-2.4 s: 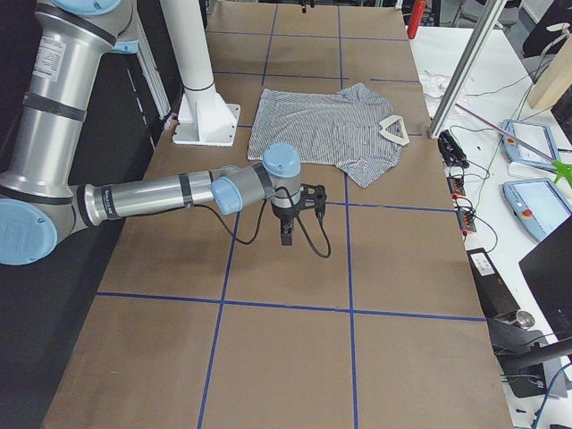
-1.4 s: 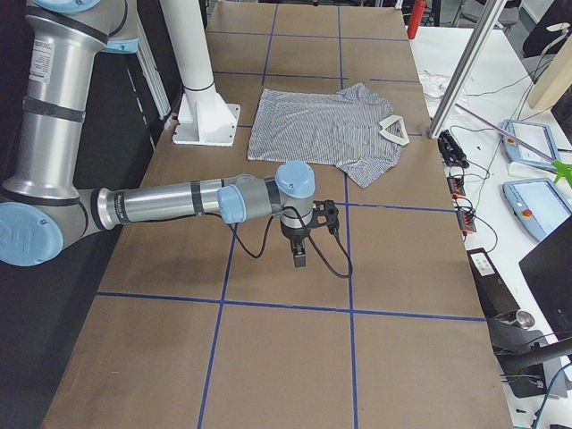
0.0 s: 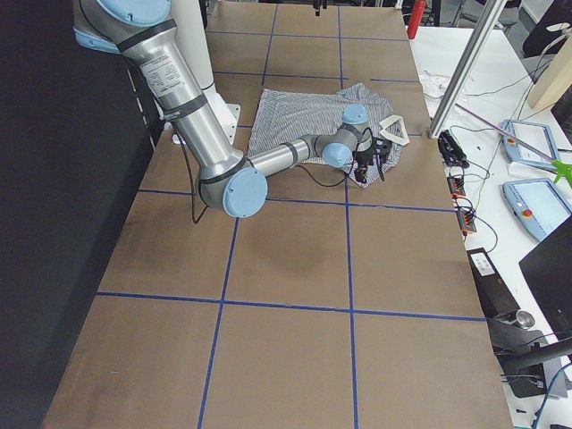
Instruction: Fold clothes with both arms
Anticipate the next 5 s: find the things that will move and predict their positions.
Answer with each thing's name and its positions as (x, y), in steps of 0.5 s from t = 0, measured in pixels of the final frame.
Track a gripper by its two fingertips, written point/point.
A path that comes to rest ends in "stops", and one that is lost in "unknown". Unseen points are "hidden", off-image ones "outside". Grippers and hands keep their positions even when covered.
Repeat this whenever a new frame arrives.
robot's left gripper: (323, 11)/(317, 18) (325, 11)/(317, 18) (325, 11)/(317, 18) (325, 11)/(317, 18) (325, 10)/(317, 16) (324, 7)/(316, 13) (327, 11)/(321, 16) (344, 43)/(343, 52) (355, 70)/(356, 80) (356, 81)/(357, 89) (357, 87)/(357, 88)
robot's right gripper: (369, 166)/(363, 182) (372, 178)/(366, 192) (368, 184)/(366, 191) (366, 180)/(364, 184) (364, 168)/(364, 168) (369, 137)/(368, 137) (376, 128)/(372, 134) (351, 110)/(340, 127) (332, 114)/(321, 132) (330, 119)/(319, 137) (328, 121)/(318, 138)

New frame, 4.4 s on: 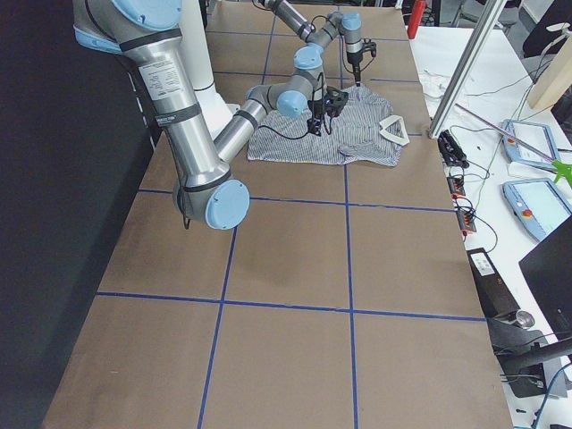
robot's left gripper: (356, 79)/(357, 88) (356, 85)/(357, 88) (359, 88)/(359, 89) (354, 106)/(354, 107) (353, 108)/(355, 112) (326, 96)/(330, 102) (314, 90)/(317, 95) stops
robot's right gripper: (330, 118)/(319, 135) (329, 121)/(318, 138) (327, 120)/(317, 138) (327, 121)/(317, 138) (323, 122)/(313, 140) (286, 121)/(277, 137) (247, 127)/(236, 142) (250, 140)/(239, 153) (254, 147)/(243, 159) (250, 153)/(242, 160) (246, 157)/(246, 157)

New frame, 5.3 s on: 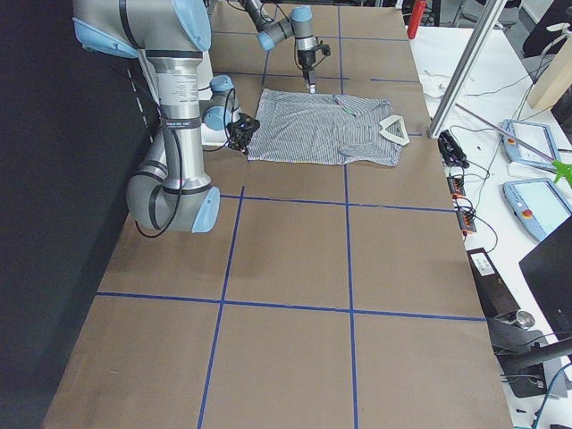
robot's left gripper: (309, 90)/(312, 95) (303, 86)/(307, 91) (302, 87)/(305, 91) (302, 87)/(305, 91) (302, 87)/(305, 91) (295, 85)/(299, 90) (272, 87)/(277, 94) (265, 88)/(269, 96) (264, 90)/(266, 95) (264, 92)/(265, 93) (250, 87)/(251, 87)

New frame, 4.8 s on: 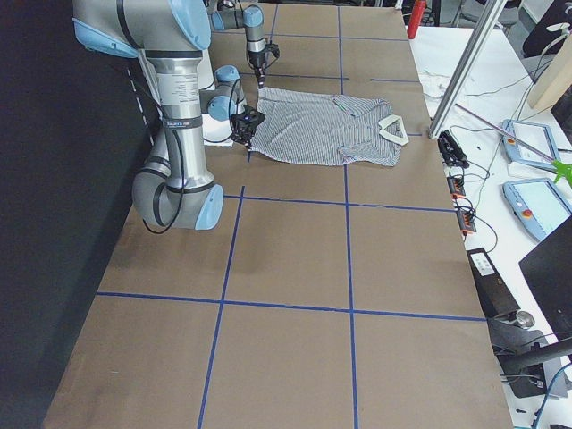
striped polo shirt: (326, 129) (325, 128) (324, 128) (331, 128) (338, 129) stops
robot's left gripper: (260, 89)/(260, 90) (239, 84)/(239, 85) (261, 78)/(262, 79) (311, 86)/(311, 86) (342, 82)/(342, 82) (350, 86)/(350, 86) stops
robot's right gripper: (249, 148)/(249, 148) (238, 137)/(238, 137) (264, 127)/(264, 127) (308, 138)/(308, 138) (350, 148)/(349, 149) (362, 154)/(361, 154) (364, 150)/(362, 153) (349, 137)/(342, 147) (331, 139)/(321, 149) (315, 150)/(305, 159) (309, 157)/(303, 162)

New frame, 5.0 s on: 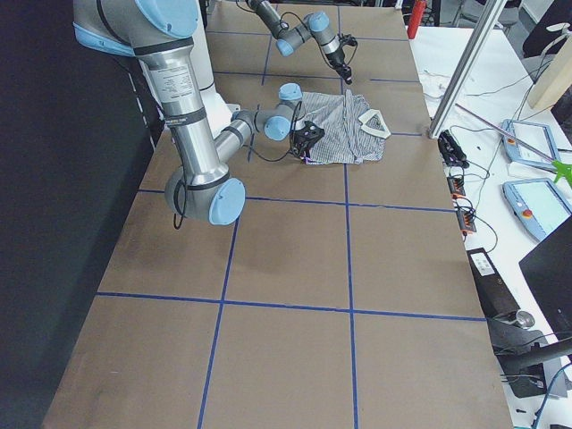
striped polo shirt: (342, 129) (314, 136) (286, 144) (265, 149) (265, 149) (265, 149) (265, 149) (266, 149) (274, 142) (285, 136) (303, 129)
robot's left gripper: (348, 84)/(349, 85) (348, 85)/(349, 85) (343, 83)/(344, 84) (319, 81)/(323, 81) (286, 88)/(291, 92) (269, 97)/(274, 103) (267, 101)/(271, 108) (268, 105)/(270, 107) (279, 101)/(279, 101) (318, 91)/(318, 91) (367, 93)/(367, 93)
robot's right gripper: (310, 156)/(303, 163) (298, 155)/(297, 156) (231, 143)/(230, 143) (209, 142)/(206, 145) (254, 123)/(239, 133) (270, 117)/(254, 129) (271, 120)/(254, 132) (271, 122)/(255, 133) (272, 123)/(255, 134) (272, 125)/(255, 135) (277, 116)/(261, 128)

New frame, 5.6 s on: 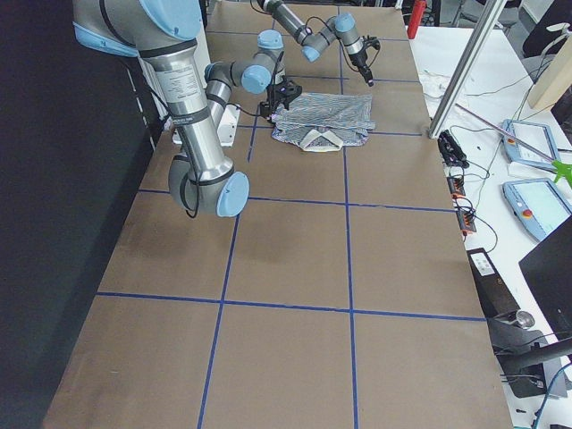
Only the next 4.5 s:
robot's left gripper: (367, 84)/(370, 87) (352, 72)/(354, 75) (348, 70)/(351, 73) (346, 72)/(349, 74) (345, 72)/(348, 75) (345, 73)/(348, 75) stops
robot's right gripper: (286, 111)/(271, 123) (287, 109)/(277, 122) (285, 112)/(281, 124) (283, 113)/(282, 124) (281, 119)/(280, 129) (276, 137)/(277, 148) (277, 135)/(279, 147) (295, 118)/(296, 129) (304, 118)/(304, 128) (311, 129)/(311, 140)

